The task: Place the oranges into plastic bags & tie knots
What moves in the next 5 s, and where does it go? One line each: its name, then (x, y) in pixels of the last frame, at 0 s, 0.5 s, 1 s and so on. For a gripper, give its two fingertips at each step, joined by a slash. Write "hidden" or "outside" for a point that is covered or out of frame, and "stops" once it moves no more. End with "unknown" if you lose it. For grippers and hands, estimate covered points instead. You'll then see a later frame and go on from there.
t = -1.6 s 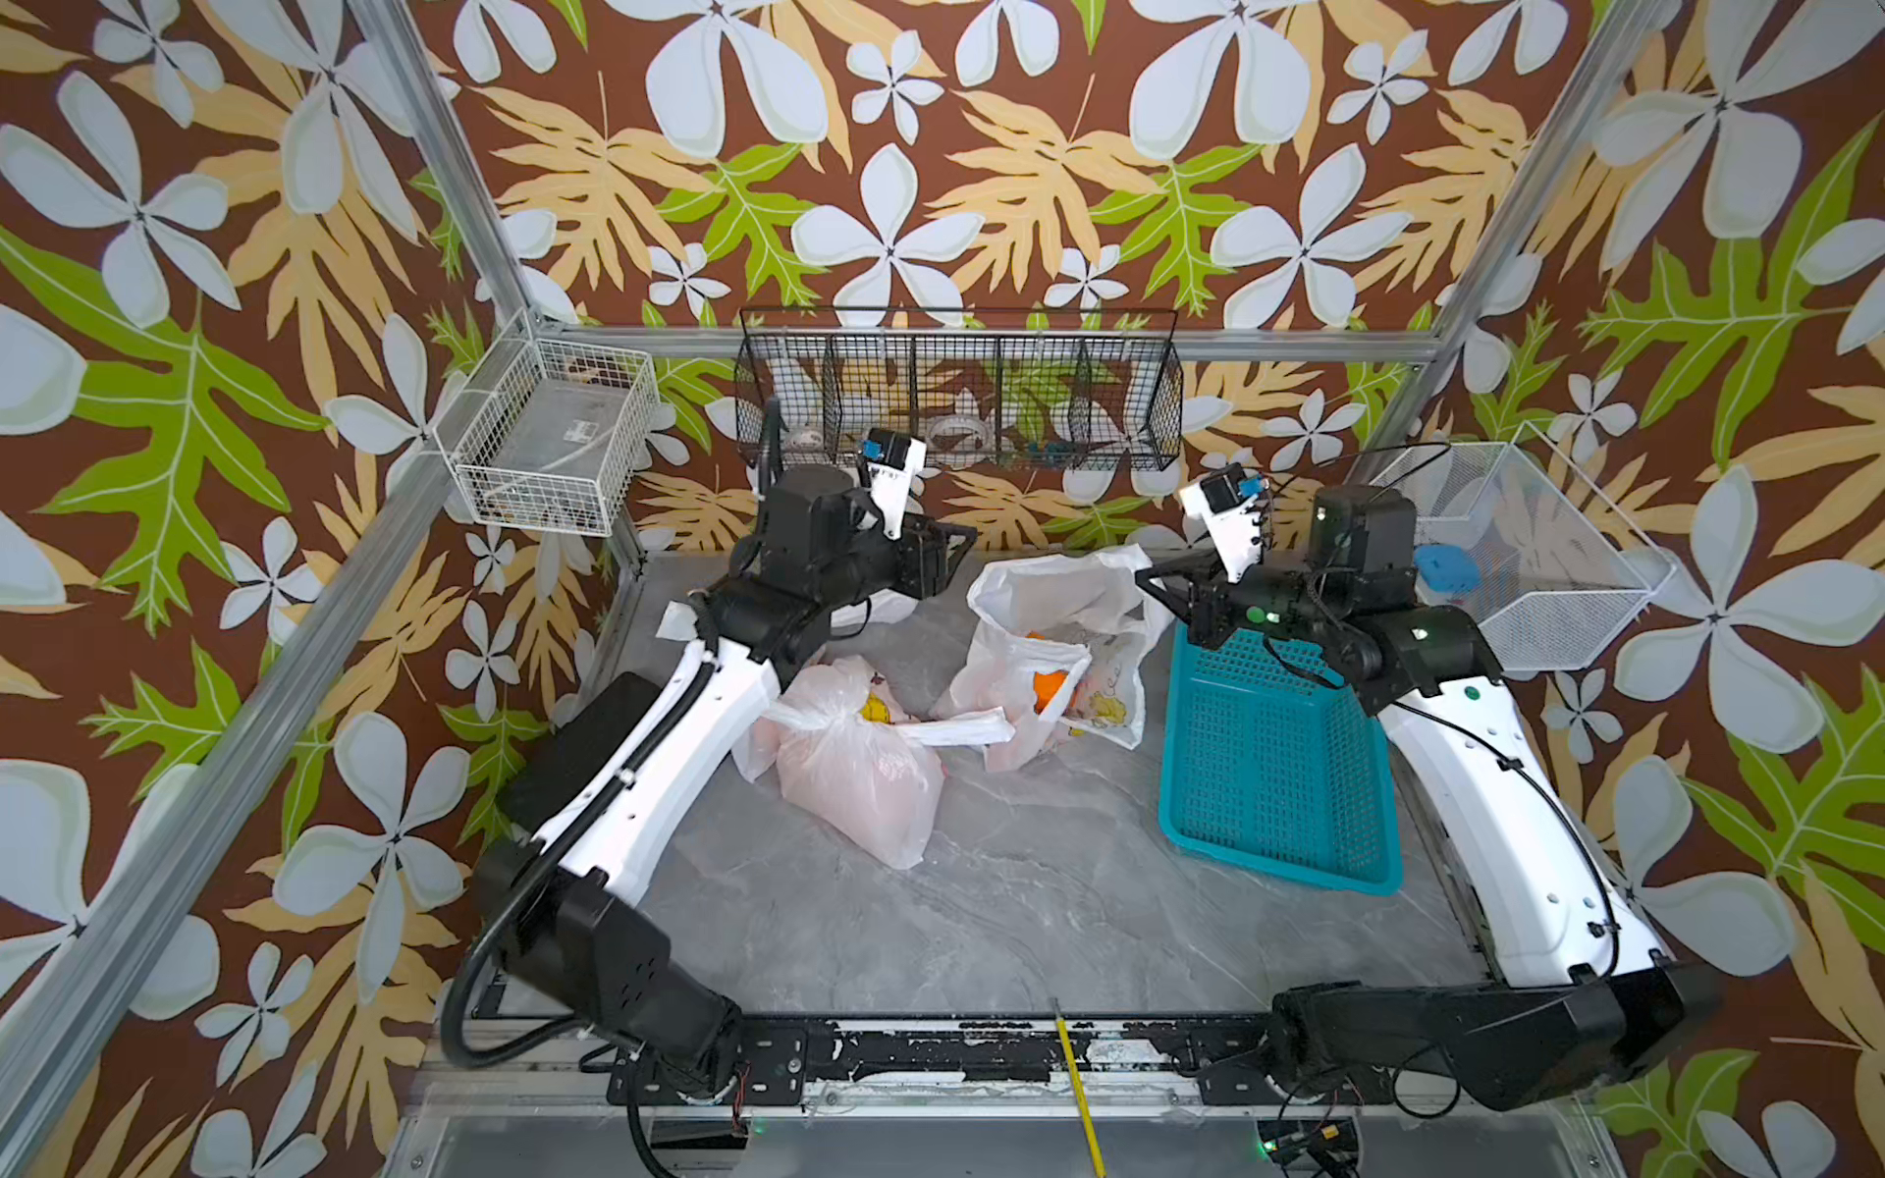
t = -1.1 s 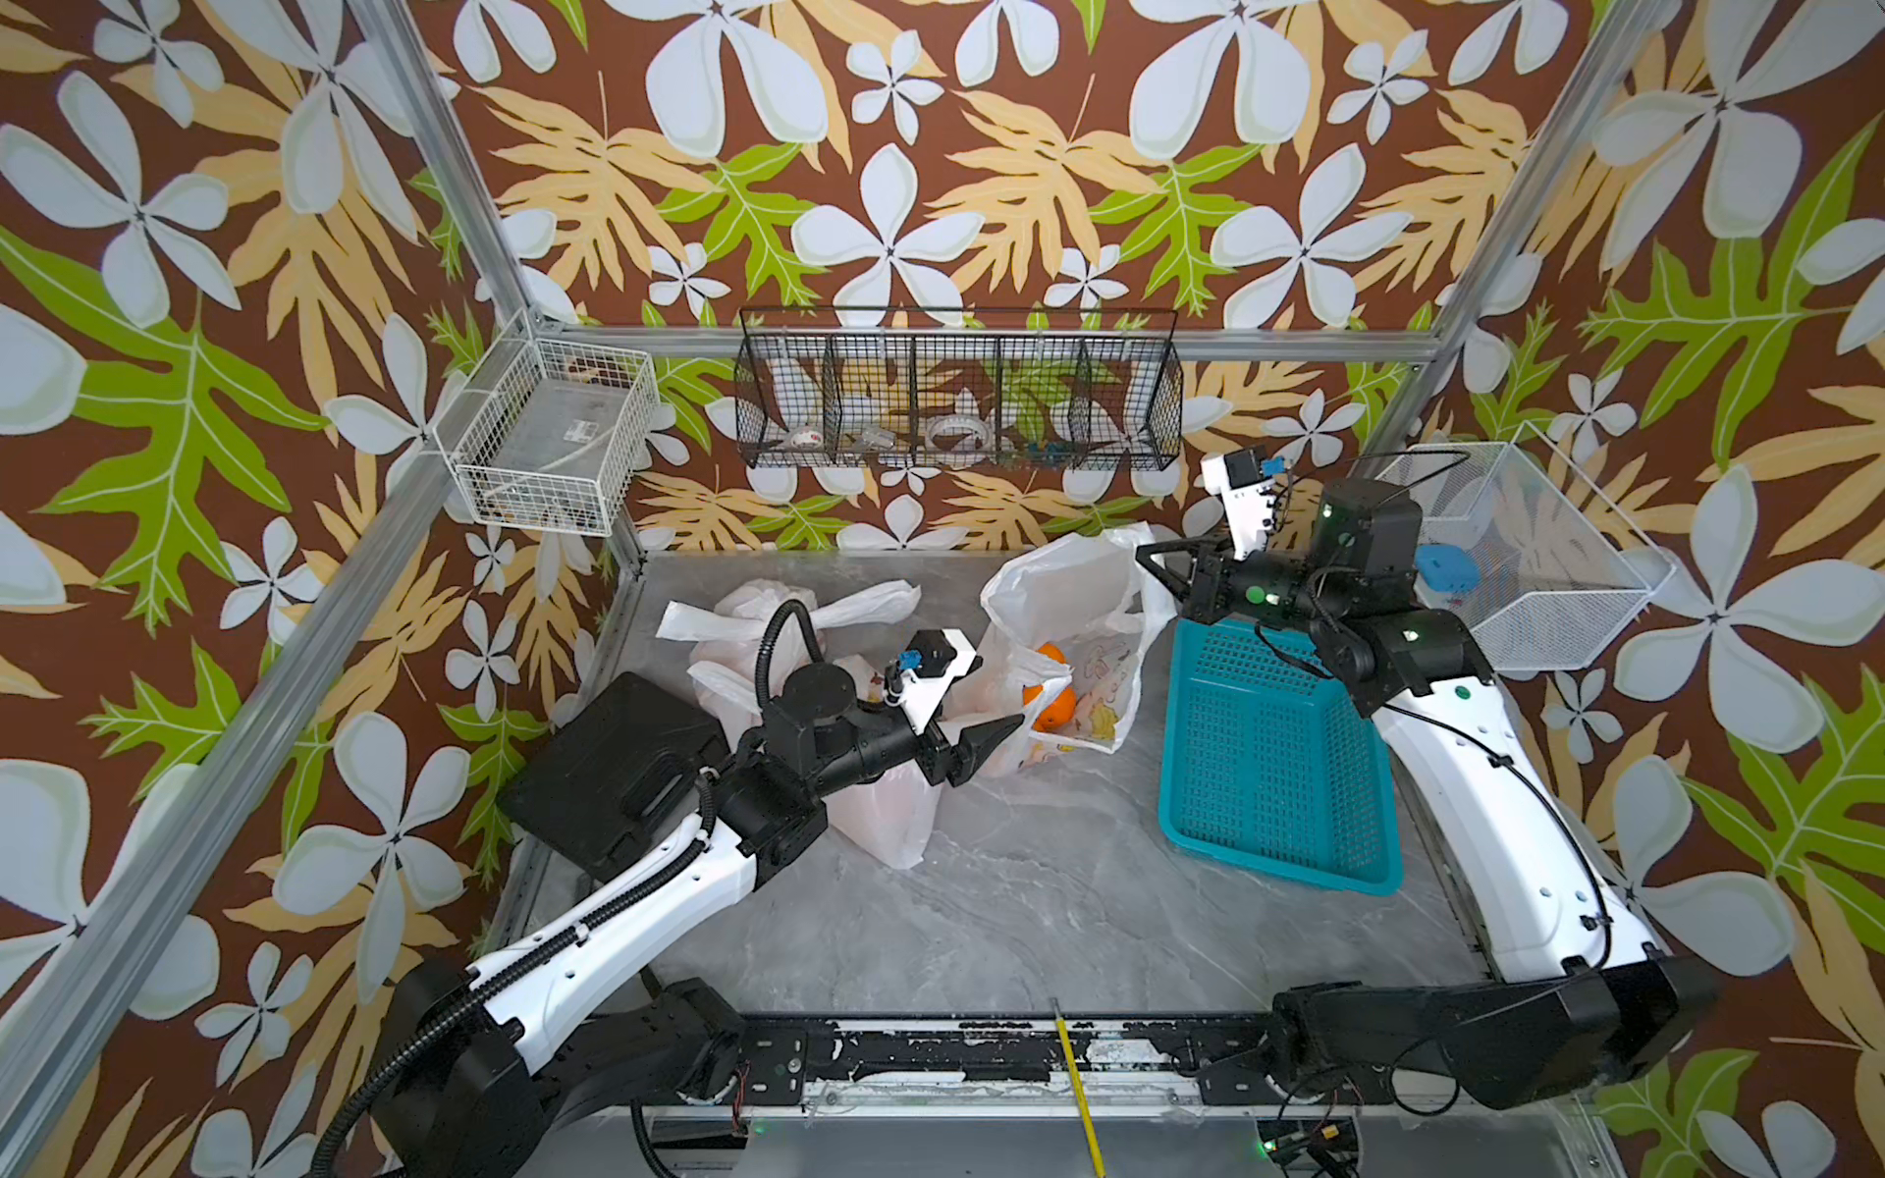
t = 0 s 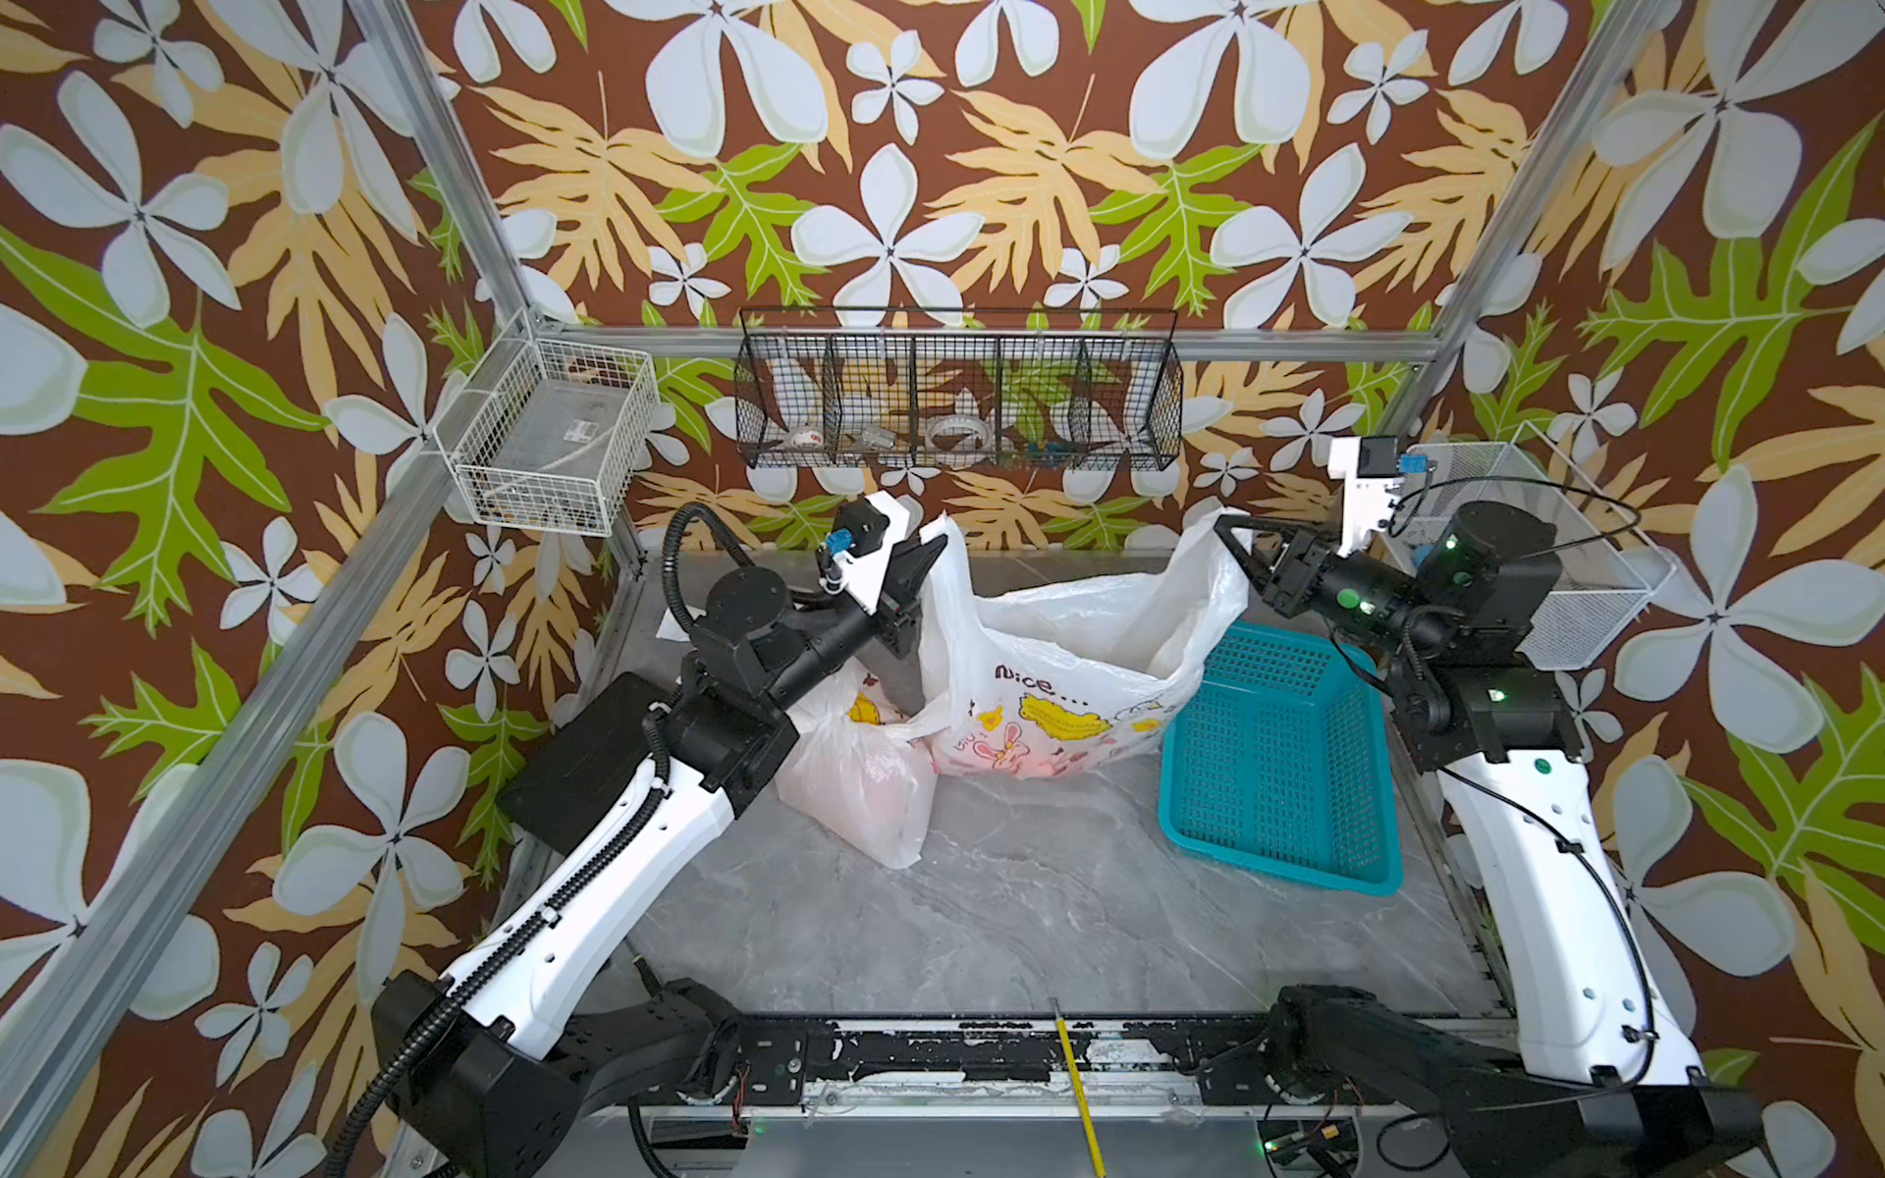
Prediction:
white printed plastic bag with oranges: (1072, 674) (1064, 686) (1056, 698) (1054, 701) (1053, 701) (1049, 703) (1046, 706) (1046, 704) stops
robot's right gripper: (1215, 523)/(1224, 521) (1284, 590)/(1342, 577) (1152, 684)/(1207, 635) (1170, 637)/(1242, 599) (1148, 627)/(1196, 575) (1121, 641)/(1158, 582) (1075, 639)/(1120, 583) (1087, 623)/(1142, 567) (1074, 591)/(1109, 563) (1033, 572)/(1055, 560) (1065, 589)/(1067, 586)

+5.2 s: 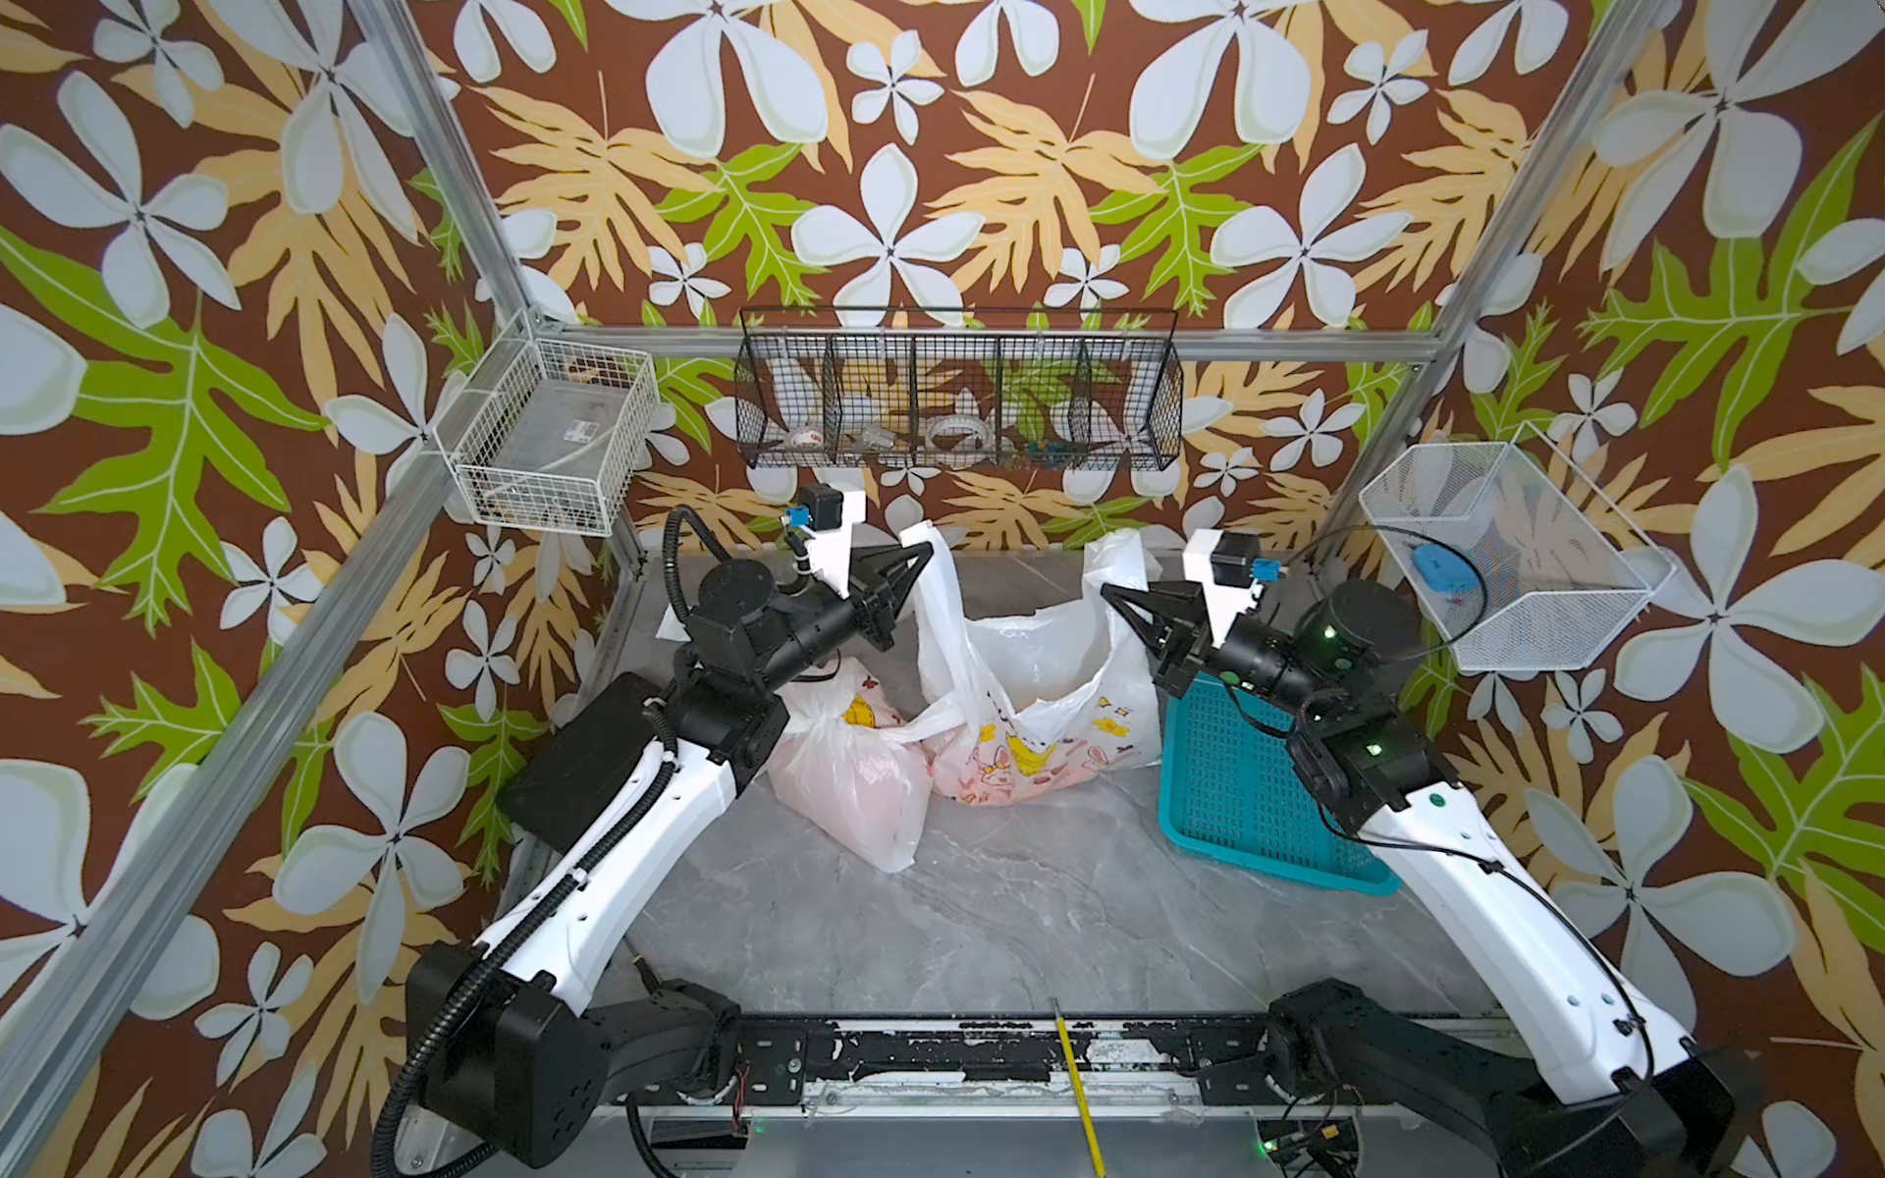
robot's left gripper: (927, 546)/(929, 547) (860, 556)/(862, 556) (865, 559)/(867, 560) (872, 558)/(874, 558) (891, 561)/(893, 562) (876, 557)/(910, 578) (864, 638)/(906, 665) (930, 608)/(953, 633) (928, 592)/(971, 627) (934, 581)/(979, 615) (971, 600)/(977, 606)
robot's right gripper: (1101, 589)/(1102, 586) (1156, 569)/(1158, 566) (1172, 626)/(1219, 576) (1148, 655)/(1196, 604) (1113, 618)/(1142, 559) (1109, 605)/(1111, 602) stops

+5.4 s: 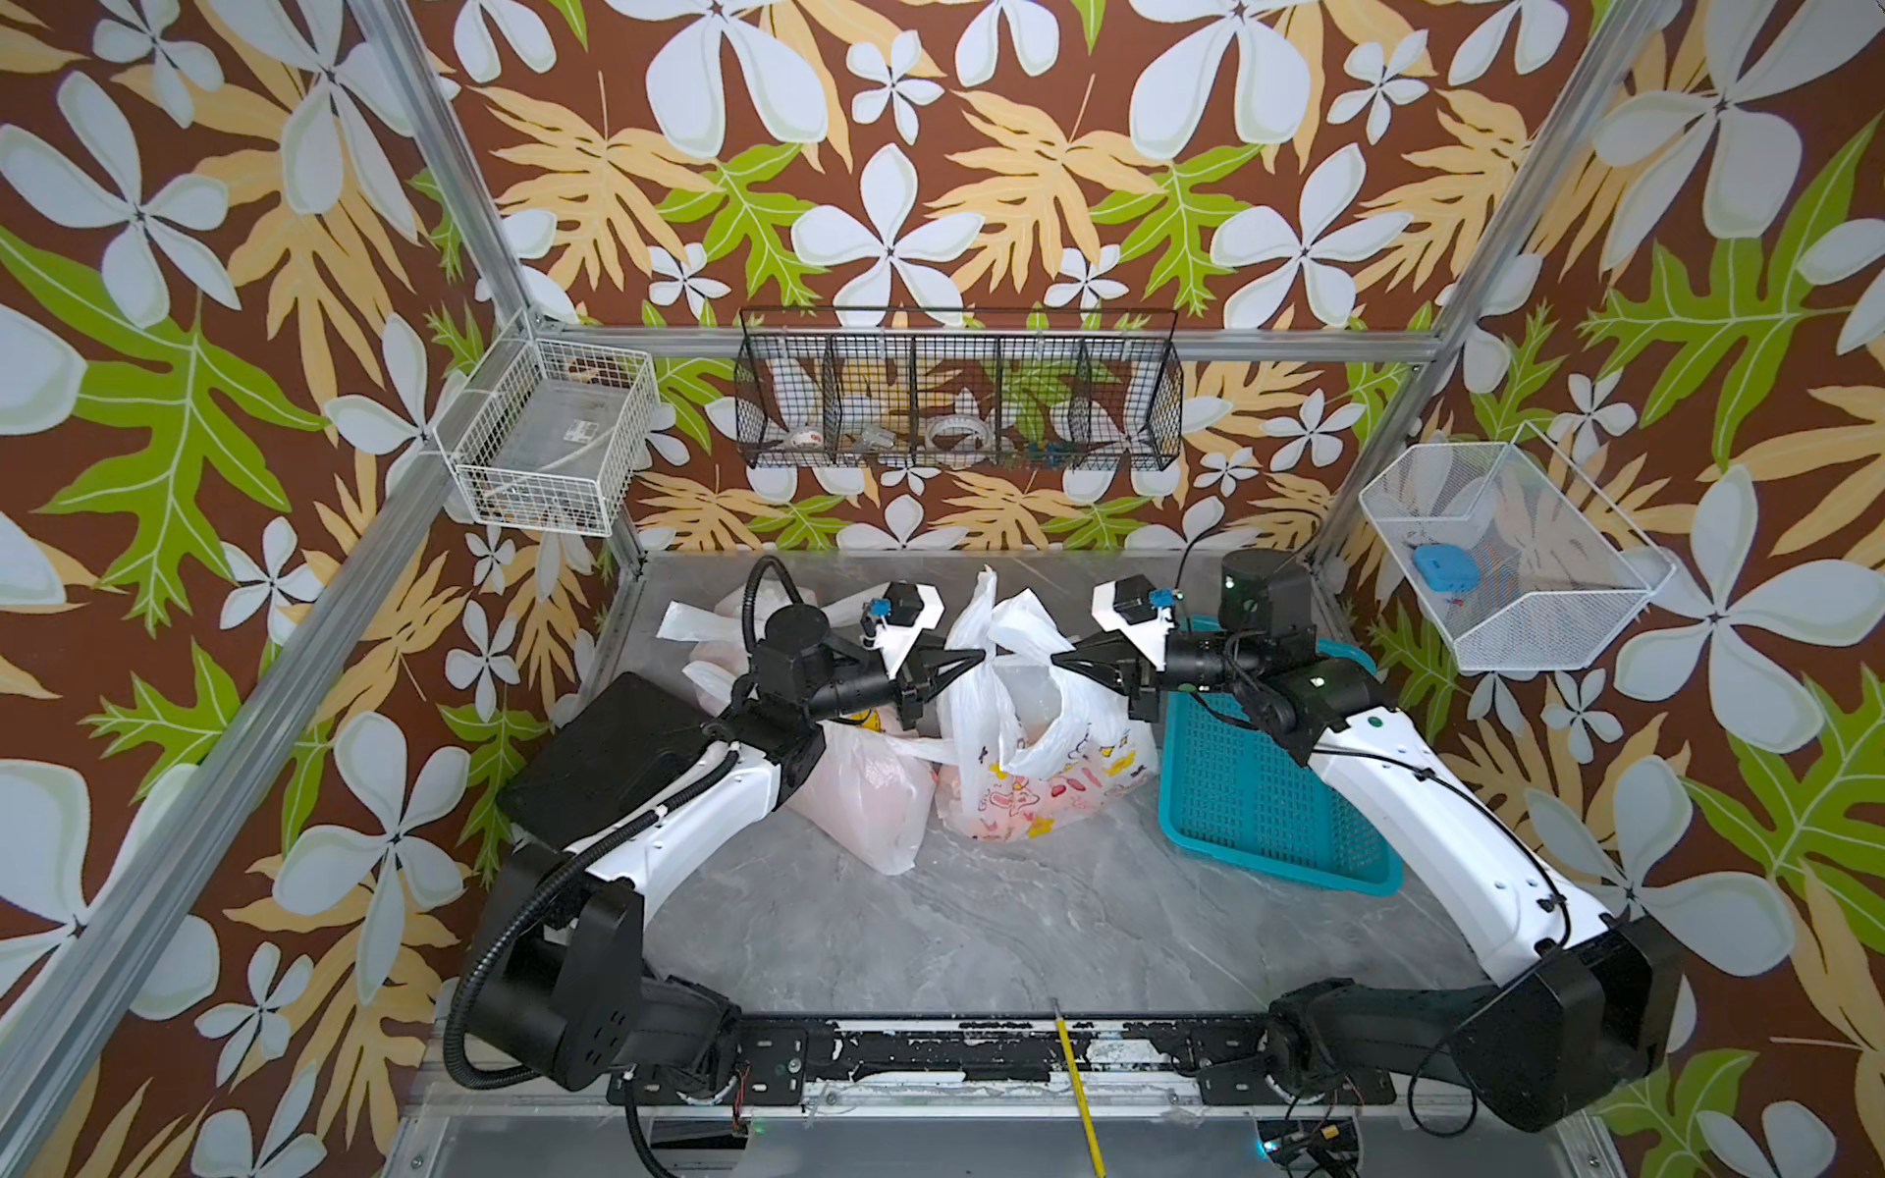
robot's left gripper: (982, 651)/(983, 655) (974, 693)/(975, 696) (980, 687)/(981, 691) (985, 701)/(986, 705) (985, 707)/(986, 711) (989, 707)/(989, 711) (978, 699)/(985, 736) (985, 673)/(997, 724) (993, 680)/(994, 682) stops
robot's right gripper: (1052, 659)/(1052, 657) (1020, 718)/(1019, 716) (1040, 743)/(1040, 741) (1004, 710)/(1004, 708) (1008, 713)/(1004, 673) (996, 714)/(988, 661) (994, 698)/(994, 695) (998, 695)/(998, 692) (1023, 700)/(1023, 662) (1030, 672)/(1034, 611) (1025, 644)/(1025, 641)

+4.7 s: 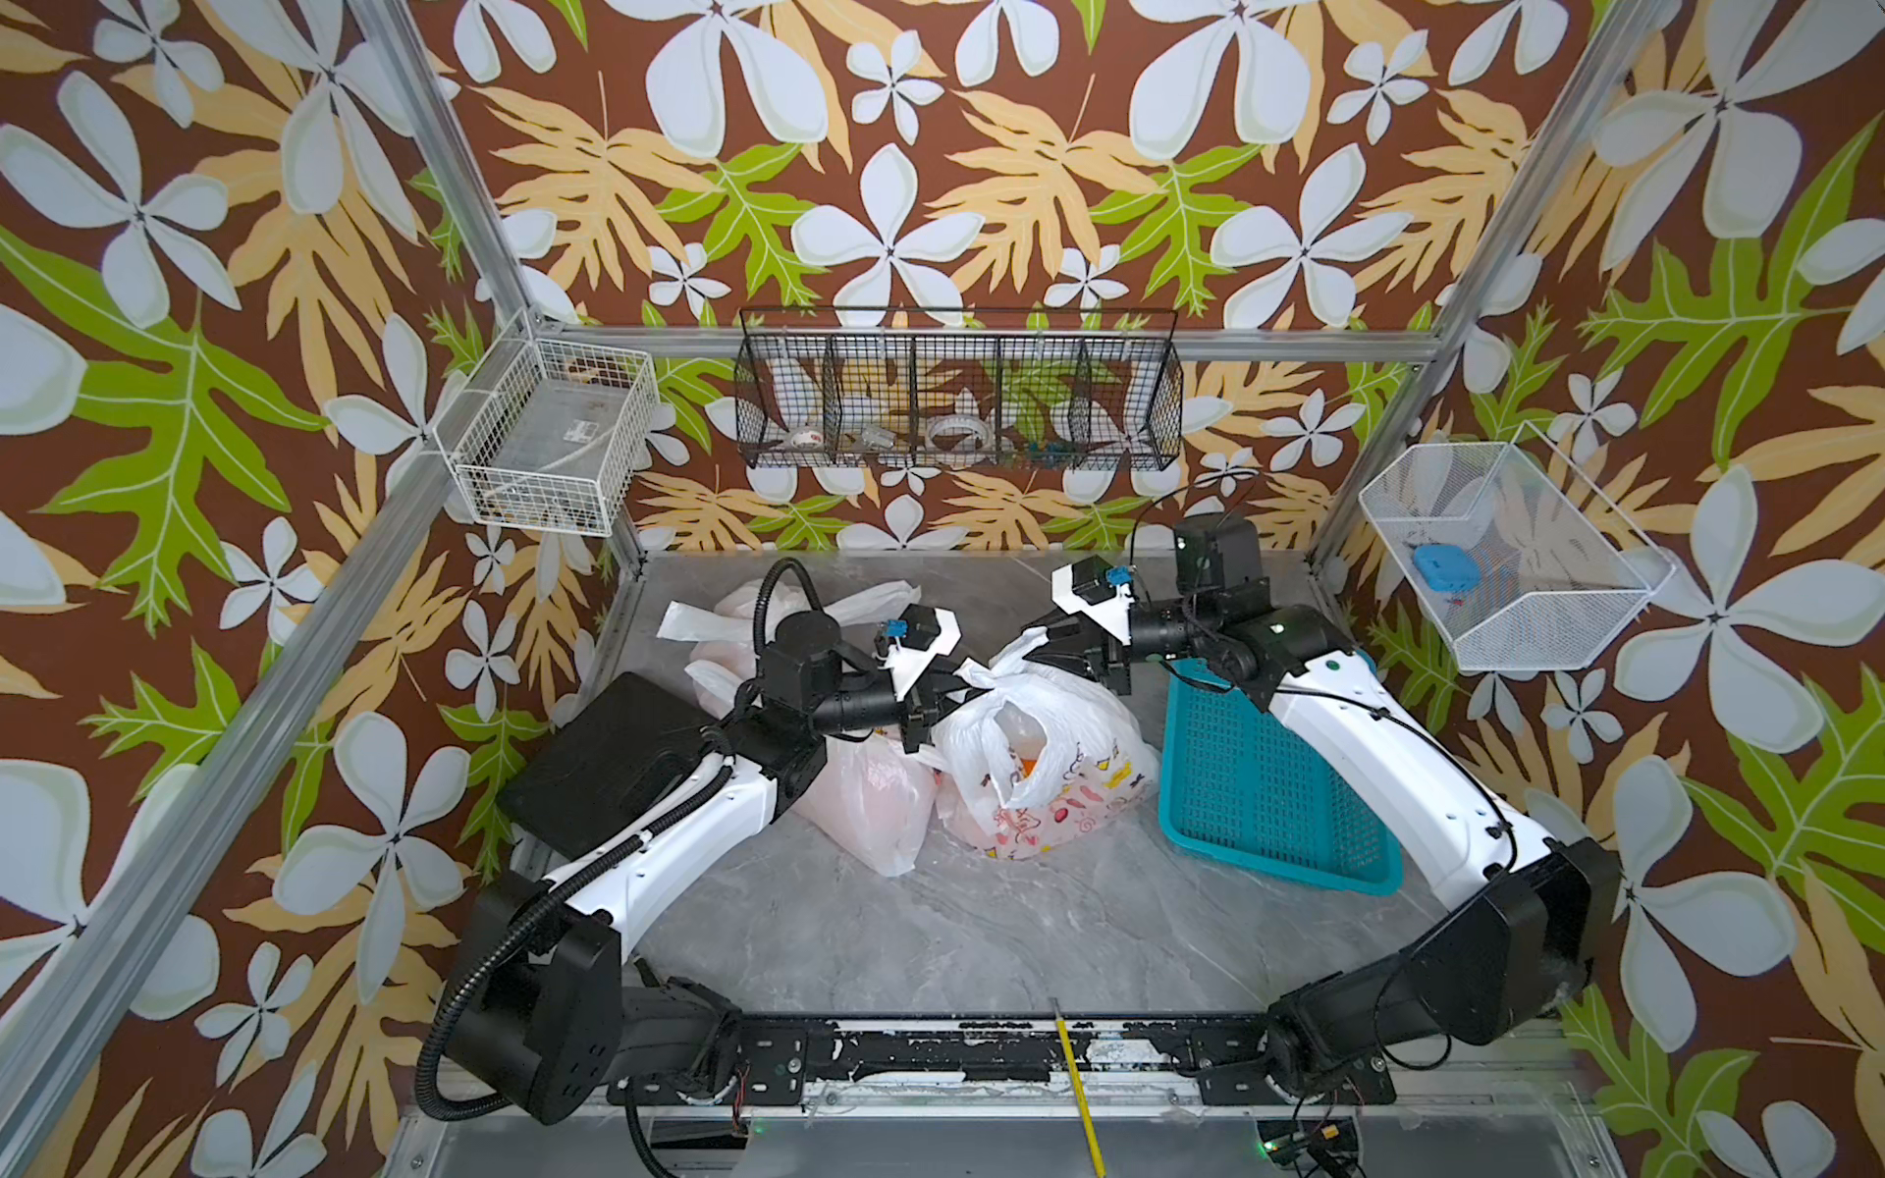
robot's left gripper: (994, 681)/(995, 684) (996, 667)/(1003, 686) (995, 660)/(997, 664) (987, 656)/(988, 658) (986, 657)/(987, 659) (987, 655)/(988, 657) (987, 655)/(989, 657) (983, 653)/(984, 656) (1003, 675)/(1004, 677) (1026, 671)/(1028, 673) (996, 690)/(1025, 726)
robot's right gripper: (1021, 654)/(1021, 633) (1028, 644)/(1028, 642) (1048, 687)/(1048, 684) (1071, 681)/(1079, 633) (1029, 609)/(1048, 562) (1001, 689)/(1013, 637) (993, 700)/(1003, 651) (1012, 644)/(1013, 642) (1001, 651)/(1002, 649) (1004, 638)/(1004, 637) (1006, 655)/(1006, 654)

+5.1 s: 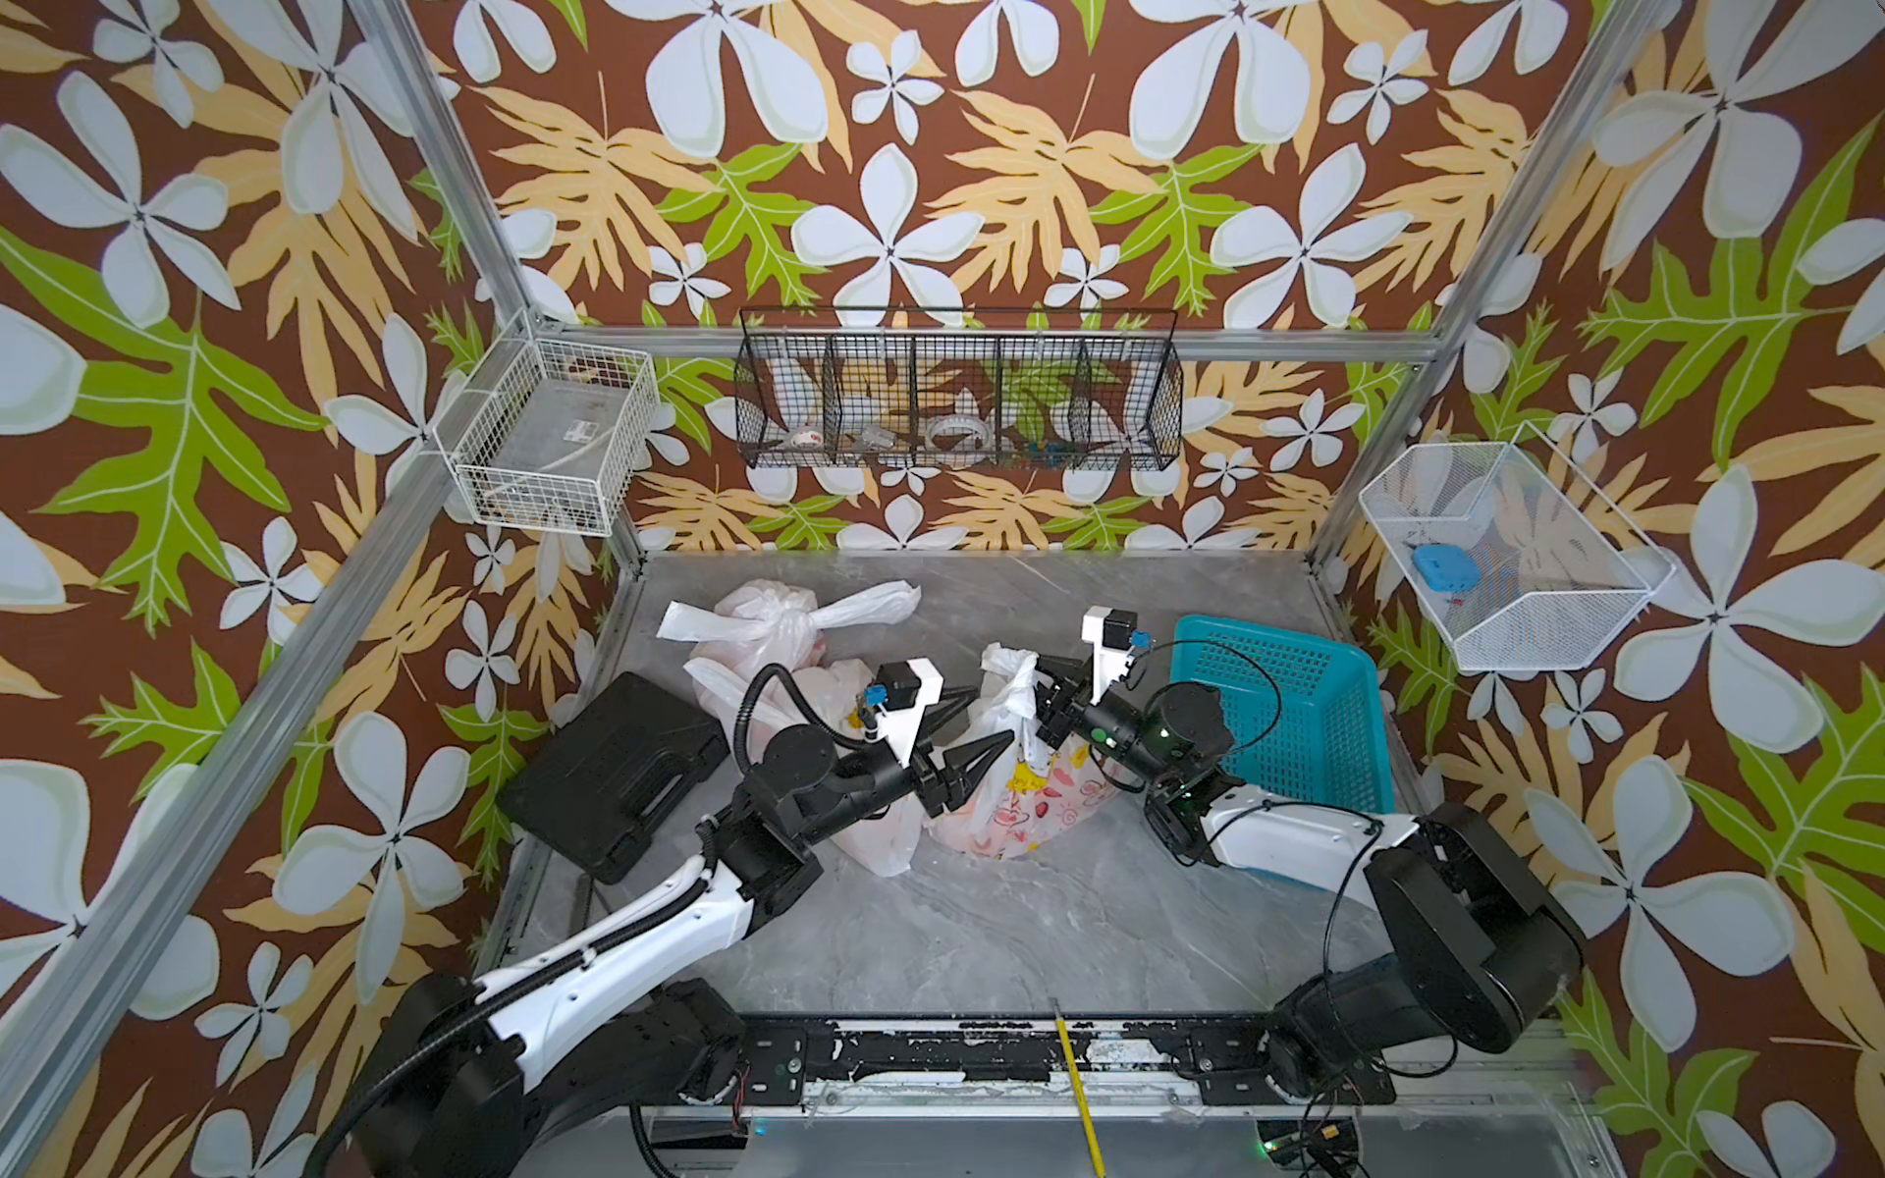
robot's left gripper: (976, 691)/(1010, 734) (904, 685)/(920, 691) (962, 688)/(958, 670) (988, 676)/(982, 656) (987, 667)/(983, 655) stops
robot's right gripper: (1006, 656)/(1007, 655) (1002, 663)/(1003, 662) (998, 667)/(999, 665) (998, 670)/(999, 669) (990, 672)/(991, 671) (991, 673)/(992, 671) (993, 672)/(994, 671) (992, 672)/(993, 671) (1035, 701)/(1066, 670) (1017, 819)/(1051, 747) (976, 770)/(1007, 710)

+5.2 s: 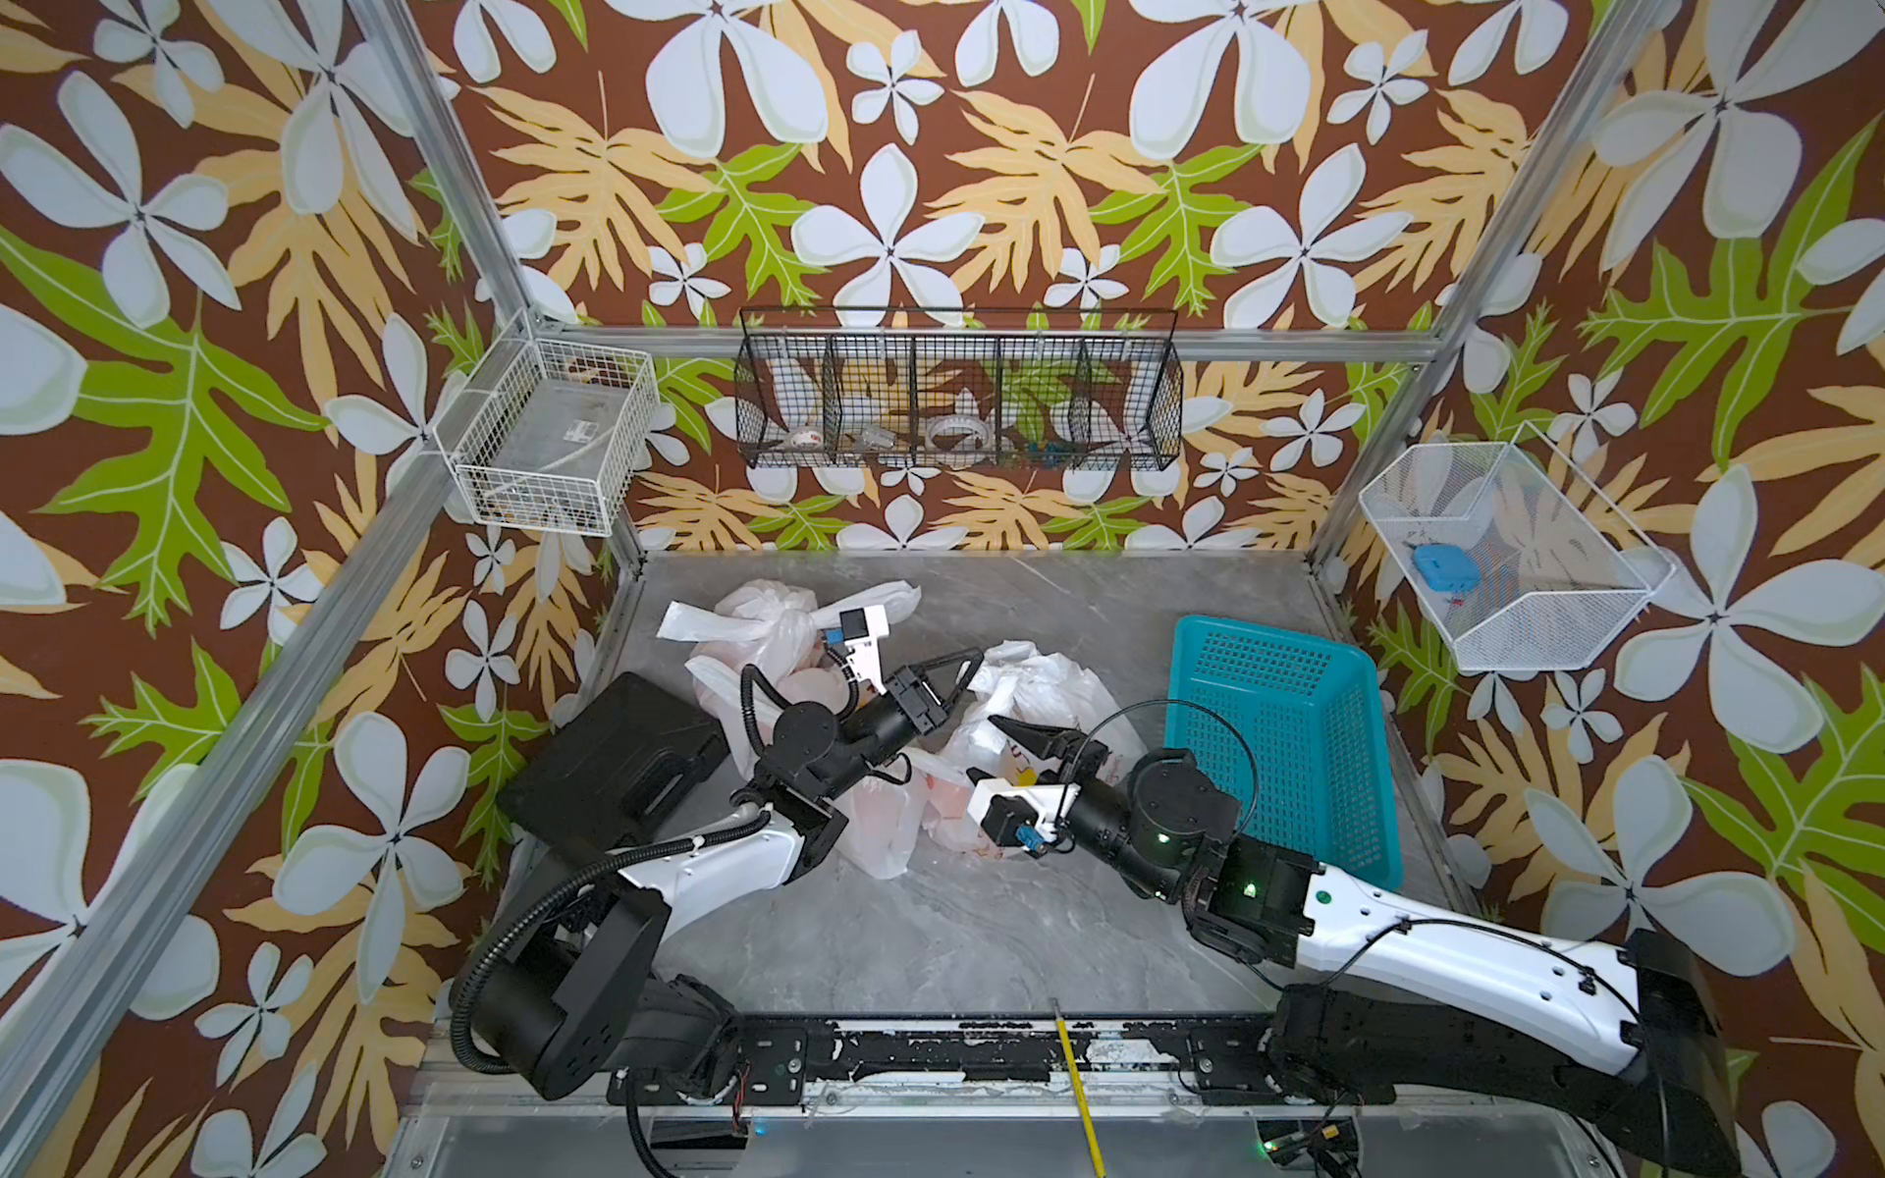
robot's left gripper: (979, 654)/(979, 653) (975, 653)/(976, 653) (901, 651)/(902, 650) (855, 682)/(856, 682) (837, 683)/(840, 682) (711, 646)/(774, 625) (630, 766)/(695, 726) (647, 768)/(718, 740) (676, 740)/(750, 728) (702, 723)/(774, 716) (700, 717)/(774, 708)
robot's right gripper: (970, 767)/(991, 717) (986, 727)/(988, 724) (1095, 673)/(1097, 672) (1157, 690)/(1159, 690) (1165, 679)/(1167, 679) (1225, 681)/(1303, 689) (1212, 724)/(1284, 738) (1204, 728)/(1278, 736) (1206, 715)/(1280, 723) stops

